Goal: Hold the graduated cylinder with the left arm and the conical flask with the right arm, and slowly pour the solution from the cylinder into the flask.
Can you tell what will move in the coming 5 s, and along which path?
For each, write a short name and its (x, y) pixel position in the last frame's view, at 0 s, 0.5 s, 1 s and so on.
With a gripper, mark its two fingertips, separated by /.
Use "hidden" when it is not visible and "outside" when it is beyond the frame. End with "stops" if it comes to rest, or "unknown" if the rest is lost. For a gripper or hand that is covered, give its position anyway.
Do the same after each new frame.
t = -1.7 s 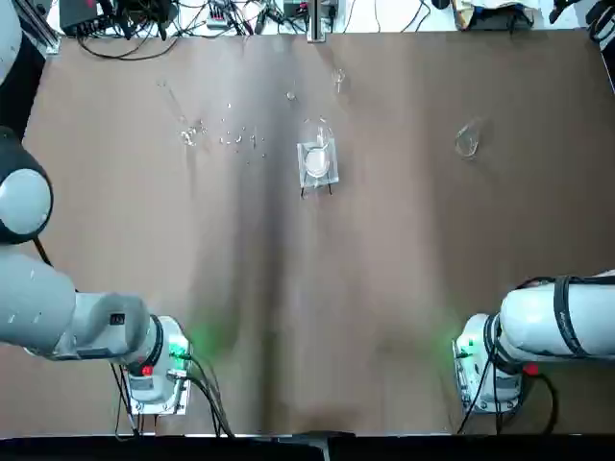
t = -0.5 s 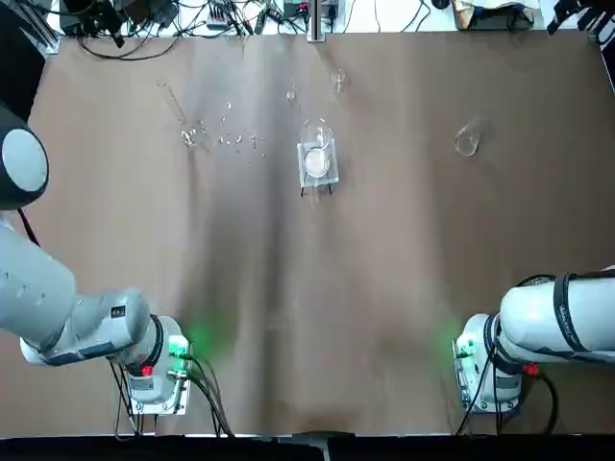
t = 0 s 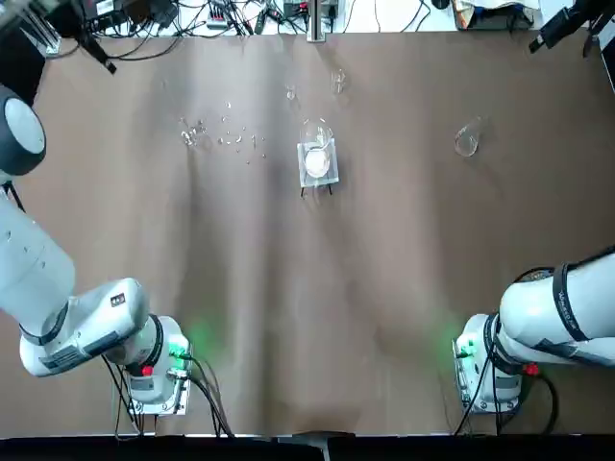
clear glass graduated cylinder: (177, 112) (177, 112) (177, 112) (177, 112) (177, 112) (177, 112) (177, 112) (177, 112) (177, 112) (176, 112) (178, 97)
left gripper: (113, 72)/(110, 56) (121, 86)/(119, 65) (128, 99)/(128, 74) (136, 111)/(138, 83) (148, 118)/(151, 90) (160, 124)/(164, 97) (168, 123)/(172, 98) (175, 122)/(179, 99) (178, 118)/(180, 101) (178, 116)/(180, 102) (180, 101)/(182, 88)
right gripper: (531, 49)/(546, 46) (526, 58)/(536, 63) (520, 68)/(526, 81) (513, 76)/(517, 95) (502, 82)/(507, 104) (492, 88)/(497, 114) (492, 97)/(498, 123) (493, 106)/(499, 133) (492, 106)/(496, 134) (487, 105)/(491, 134) (479, 106)/(484, 135)

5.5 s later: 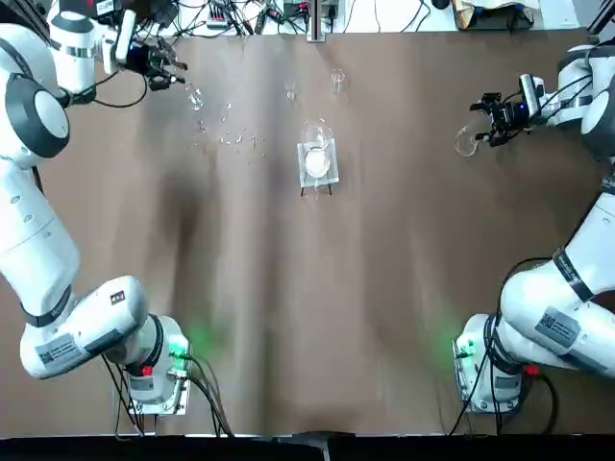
clear glass graduated cylinder: (182, 76) (207, 76) (232, 77) (250, 87) (259, 101) (264, 108) (267, 112) stops
clear glass conical flask: (470, 137) (470, 137) (470, 137) (470, 137) (470, 137) (471, 137) (471, 137) (471, 137) (473, 128) (477, 113) (481, 99)
left gripper: (184, 81)/(186, 67) (209, 82)/(213, 69) (235, 83)/(239, 70) (255, 93)/(259, 81) (266, 109)/(269, 97) (272, 118)/(274, 105) (274, 121)/(275, 108) (278, 122)/(279, 109) (278, 125)/(280, 110) (277, 129)/(279, 113) (275, 133)/(279, 116)
right gripper: (470, 109)/(476, 137) (470, 112)/(475, 138) (470, 115)/(474, 140) (472, 117)/(476, 140) (475, 114)/(478, 137) (475, 112)/(478, 134) (475, 114)/(477, 132) (475, 116)/(477, 129) (476, 105)/(479, 118) (477, 89)/(480, 102) (478, 73)/(481, 86)

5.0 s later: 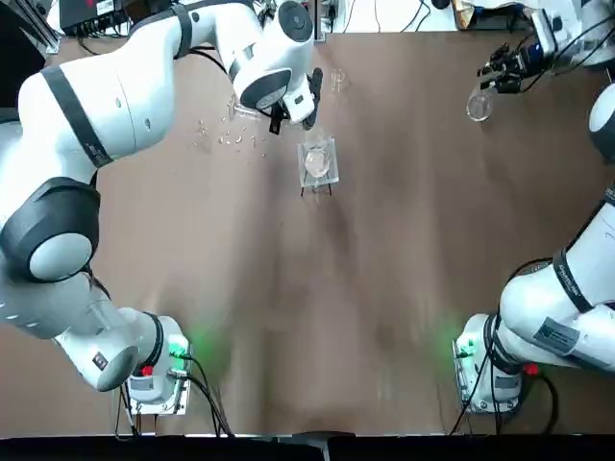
clear glass graduated cylinder: (270, 114) (269, 113) (268, 111) (268, 109) (267, 108) (263, 103) (255, 90) (229, 71) (198, 80) (186, 104) (182, 114)
clear glass conical flask: (481, 99) (481, 88) (480, 78) (467, 76) (455, 73) (445, 73) (434, 74) (419, 81) (400, 92) (383, 100) (369, 107)
left gripper: (275, 133)/(279, 116) (274, 132)/(278, 115) (273, 130)/(277, 114) (274, 129)/(278, 113) (275, 128)/(279, 111) (271, 116)/(273, 101) (262, 96)/(264, 83) (234, 75)/(238, 62) (202, 83)/(206, 70) (187, 107)/(191, 94) (183, 118)/(187, 105)
right gripper: (478, 73)/(481, 86) (475, 62)/(478, 74) (470, 52)/(474, 63) (455, 49)/(459, 60) (440, 46)/(445, 58) (429, 46)/(433, 58) (417, 46)/(420, 59) (398, 55)/(402, 68) (376, 70)/(379, 84) (358, 81)/(360, 95) (347, 89)/(348, 103)

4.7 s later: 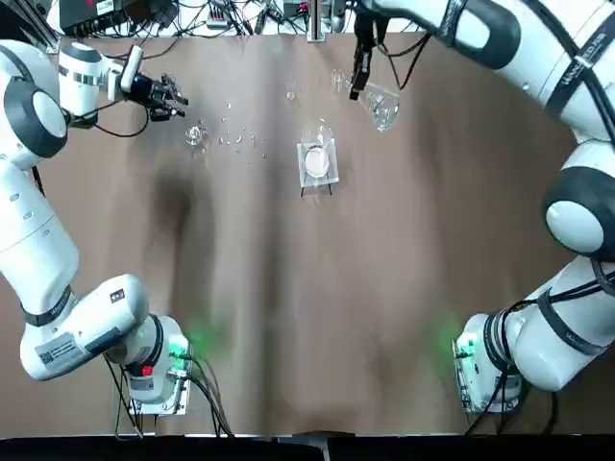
clear glass graduated cylinder: (183, 110) (181, 116) (181, 121) stops
clear glass conical flask: (377, 104) (366, 108) (358, 112) (355, 116) (352, 121) (349, 120) (348, 118) (351, 116) (353, 113) (356, 107) (356, 102)
left gripper: (184, 114)/(187, 102) (182, 120)/(186, 107) (182, 124)/(186, 112) (181, 128)/(186, 112) (175, 133)/(183, 107) (147, 128)/(157, 100) (116, 97)/(122, 77) (130, 75)/(137, 53) (140, 57)/(161, 53) (120, 43)/(156, 48) (113, 49)/(153, 50)
right gripper: (353, 85)/(354, 99) (344, 91)/(345, 105) (338, 97)/(339, 111) (335, 104)/(337, 117) (332, 112)/(333, 126) (328, 117)/(330, 130) (326, 116)/(328, 130) (327, 116)/(330, 130) (329, 117)/(332, 130) (331, 114)/(336, 127) (332, 111)/(337, 123)

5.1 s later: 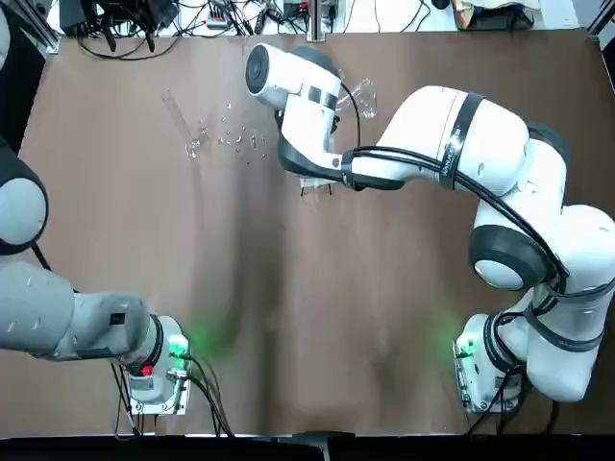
clear glass conical flask: (356, 102) (353, 102) (352, 102) (352, 103) (351, 102) (351, 102) (353, 104) (354, 106) (364, 92) (411, 58) (460, 71)
left gripper: (113, 50)/(153, 51) (113, 54)/(152, 54) (121, 46)/(158, 47) (128, 37)/(163, 38) (128, 37)/(163, 38) (128, 37)/(163, 38) (128, 37)/(163, 38) (127, 34)/(162, 34) (124, 30)/(158, 30) (121, 26)/(155, 26) (120, 25)/(155, 25)
right gripper: (332, 110)/(337, 122) (330, 111)/(336, 123) (329, 112)/(336, 124) (329, 112)/(335, 125) (329, 112)/(335, 124) (329, 112)/(335, 124) (330, 112)/(336, 124) (331, 108)/(336, 121) (343, 86)/(345, 99) (393, 40)/(395, 52) (452, 47)/(456, 59)

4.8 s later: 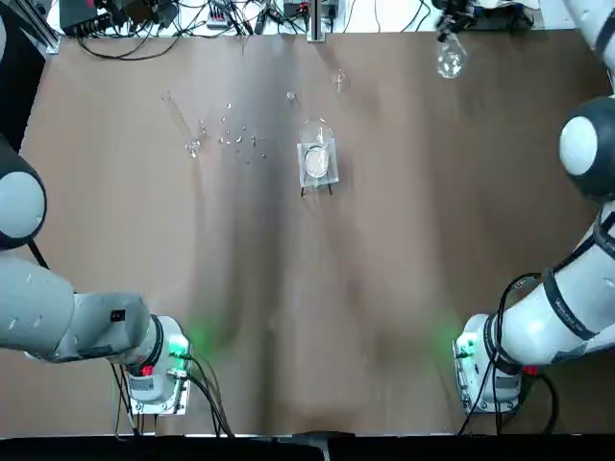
clear glass conical flask: (450, 53) (475, 99) (476, 138) (474, 146) stops
right gripper: (438, 30)/(441, 40) (473, 74)/(478, 86) (480, 116)/(484, 128) (478, 126)/(483, 138) (485, 107)/(491, 120) (495, 82)/(501, 95) (504, 58)/(511, 70) (500, 42)/(510, 51) (495, 27)/(509, 32) (487, 25)/(509, 30) (479, 25)/(509, 31)

